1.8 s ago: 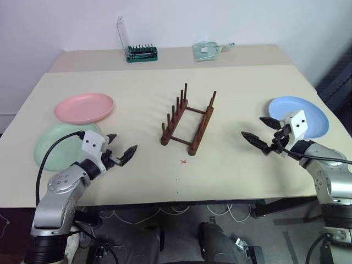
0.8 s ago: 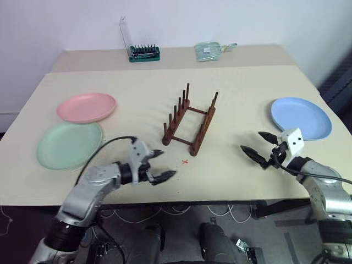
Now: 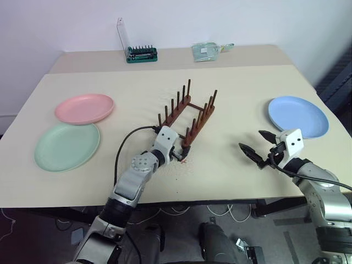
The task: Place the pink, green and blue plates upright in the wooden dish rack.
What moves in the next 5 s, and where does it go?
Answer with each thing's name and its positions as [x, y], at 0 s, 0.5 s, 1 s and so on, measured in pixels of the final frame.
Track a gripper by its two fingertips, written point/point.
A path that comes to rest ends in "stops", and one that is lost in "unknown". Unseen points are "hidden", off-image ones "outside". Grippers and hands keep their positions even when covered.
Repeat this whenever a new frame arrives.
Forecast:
wooden dish rack: [187, 116] [189, 116] [192, 120] [201, 133] [201, 133] [201, 132] [198, 124] [196, 117] stops
left gripper: [177, 137]/[190, 146] [177, 139]/[186, 146] [177, 143]/[183, 149] [178, 154]/[183, 162] [179, 162]/[182, 166] [179, 162]/[180, 164] [163, 163]/[164, 165] [146, 164]/[148, 166] [74, 120]/[88, 115] [61, 119]/[70, 113] [63, 113]/[68, 109]
right gripper: [258, 131]/[239, 143] [256, 129]/[237, 142] [254, 131]/[234, 144] [249, 144]/[233, 156] [238, 147]/[231, 153] [228, 146]/[226, 148] [223, 144]/[222, 146] [219, 143]/[218, 145] [217, 134]/[216, 136] [224, 133]/[223, 135] [221, 128]/[220, 131]

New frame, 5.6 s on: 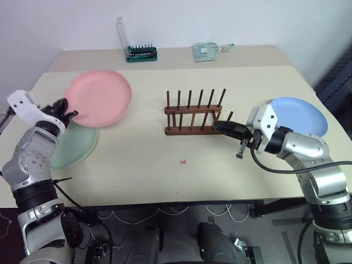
pink plate: [98, 98] [145, 69] [186, 58] [190, 58] [216, 51] [229, 70] [231, 90] [230, 96] stops
green plate: [65, 143] [64, 143] [64, 143] [64, 143] [64, 143] [64, 143] [64, 143] [64, 143] [64, 143] [64, 143] [86, 92]
left gripper: [64, 103]/[67, 99] [105, 63]/[107, 60] [144, 42]/[147, 40] [102, 32]/[127, 20] [126, 101]/[143, 109] [144, 131]/[157, 145] [149, 137]/[162, 150] [93, 128]/[109, 130] [21, 128]/[41, 118] [31, 156]/[38, 149] [50, 99]/[54, 95]
right gripper: [215, 122]/[213, 125] [190, 94]/[186, 115] [177, 92]/[177, 106] [183, 92]/[185, 99] [216, 64]/[213, 66] [231, 67]/[228, 68] [235, 75]/[231, 77] [227, 73]/[218, 86] [214, 73]/[202, 97] [209, 80]/[197, 102] [190, 87]/[182, 111]

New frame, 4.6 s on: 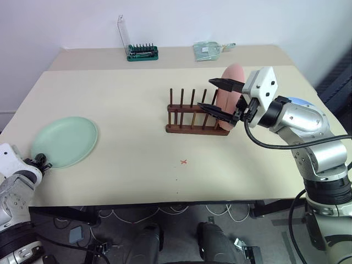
green plate: [64, 143] [91, 80] [140, 42] [161, 46] [169, 45] [178, 40] [190, 62] [195, 80] [200, 96] stops
left gripper: [37, 161]/[42, 155] [53, 84]/[57, 80] [96, 36]/[100, 32] [118, 37]/[122, 34] [60, 38]/[83, 26] [91, 93]/[113, 94] [122, 120]/[140, 129] [132, 128]/[149, 137] [140, 134]/[157, 145] [143, 134]/[159, 145] [146, 135]/[161, 147]
right gripper: [208, 80]/[197, 103] [186, 89]/[178, 113] [166, 76]/[162, 109] [161, 87]/[164, 98] [160, 84]/[163, 91] [173, 54]/[170, 57] [188, 61]/[181, 61] [198, 72]/[185, 70] [207, 77]/[185, 74] [218, 51]/[196, 58] [256, 38]/[236, 54]

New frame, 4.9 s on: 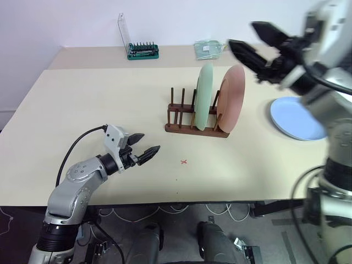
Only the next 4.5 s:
blue plate: [298, 117] [297, 117] [303, 114] [278, 74] [189, 14] [175, 65] [169, 73] [172, 89] [172, 95] [175, 95]
left gripper: [145, 134]/[161, 146] [149, 138]/[163, 152] [150, 141]/[163, 156] [149, 142]/[162, 156] [147, 141]/[161, 156] [145, 144]/[159, 157] [145, 144]/[159, 157] [142, 141]/[157, 155] stops
right gripper: [251, 23]/[228, 40] [279, 99]/[269, 108] [290, 123]/[287, 128] [264, 80]/[260, 85] [185, 12]/[178, 14] [174, 70]/[167, 71] [169, 76]/[162, 78] [172, 85]/[163, 87] [179, 79]/[161, 85] [195, 54]/[177, 78]

